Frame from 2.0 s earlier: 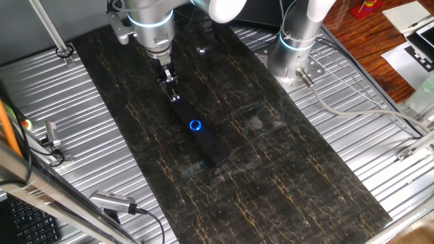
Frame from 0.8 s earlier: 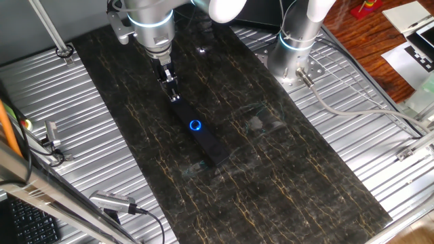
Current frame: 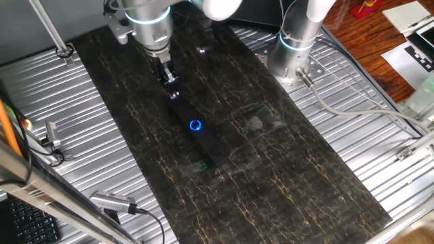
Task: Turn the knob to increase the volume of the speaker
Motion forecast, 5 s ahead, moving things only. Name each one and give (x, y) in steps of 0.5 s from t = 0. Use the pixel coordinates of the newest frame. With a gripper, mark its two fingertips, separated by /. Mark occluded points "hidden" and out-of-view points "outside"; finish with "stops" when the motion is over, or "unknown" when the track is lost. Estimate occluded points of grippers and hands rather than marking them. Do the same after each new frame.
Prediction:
gripper: (173, 97)/(161, 81) (170, 93)/(165, 88) (168, 91)/(167, 90) (168, 91)/(167, 90) (168, 91)/(167, 90) (168, 91)/(167, 90) (172, 98)/(172, 98) (174, 105)/(174, 105) stops

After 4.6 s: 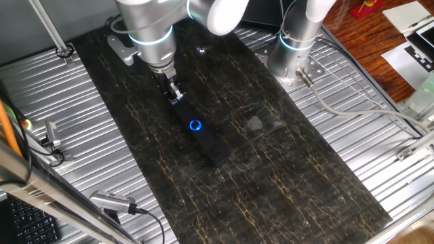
gripper: (173, 102)/(173, 102) (173, 102)/(173, 102) (174, 102)/(174, 102) (184, 112)/(180, 109) (191, 120)/(187, 116) (195, 122)/(189, 116) (198, 122)/(189, 116) (197, 121)/(190, 117) (195, 121)/(191, 118) (196, 124)/(191, 117) (196, 126)/(191, 117)

